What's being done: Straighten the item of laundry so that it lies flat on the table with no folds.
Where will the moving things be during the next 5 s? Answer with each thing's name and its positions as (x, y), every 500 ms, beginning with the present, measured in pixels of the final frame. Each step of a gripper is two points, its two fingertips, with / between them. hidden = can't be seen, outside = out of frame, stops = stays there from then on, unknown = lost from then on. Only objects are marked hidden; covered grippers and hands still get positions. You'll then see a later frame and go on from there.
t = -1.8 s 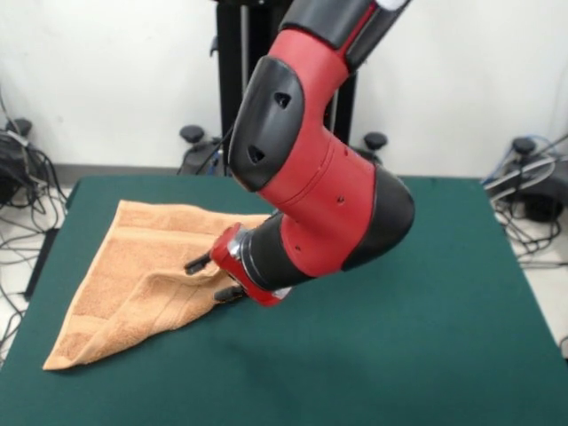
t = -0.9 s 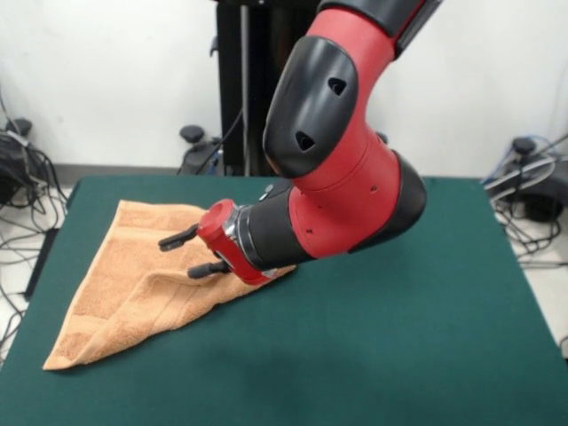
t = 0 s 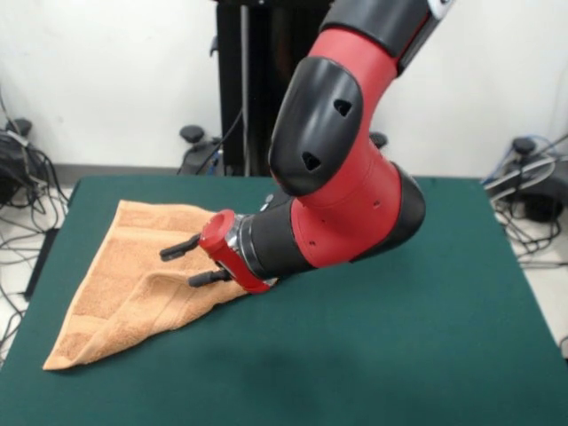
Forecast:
gripper: (188, 281)/(168, 264) (195, 292)/(175, 276) (195, 292)/(176, 276) (203, 295)/(182, 278) (206, 297)/(185, 280) (213, 298)/(192, 282) (215, 281)/(195, 265) (200, 270)/(180, 254) (189, 285)/(169, 272) (191, 287)/(172, 274) (202, 244)/(182, 226)

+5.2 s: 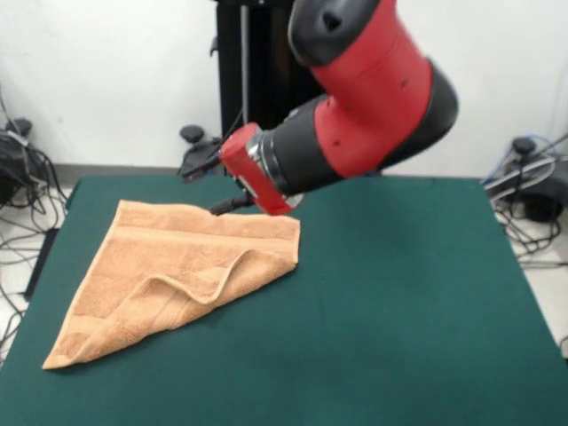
gripper: (211, 209)/(189, 186) (218, 249)/(197, 229) (226, 264)/(206, 247) (246, 268)/(225, 252) (254, 282)/(233, 267) (249, 285)/(231, 273) (241, 284)/(222, 272) (225, 297)/(206, 285) (216, 294)/(197, 282) stops

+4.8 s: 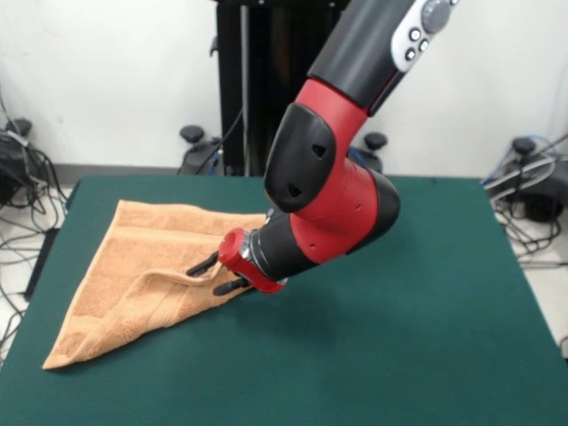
orange towel: (160, 272) (160, 272) (160, 272) (159, 271) (159, 270) (158, 270) (158, 270) (158, 270) (158, 272) (159, 275) (167, 290)
gripper: (214, 293)/(194, 281) (213, 293)/(194, 281) (212, 292)/(193, 280) (206, 287)/(187, 275) (203, 282)/(185, 271) (199, 278)/(180, 268) (180, 265)/(180, 265) (174, 261)/(174, 261) (174, 268)/(174, 268) (186, 282)/(186, 282) (216, 343)/(216, 343)

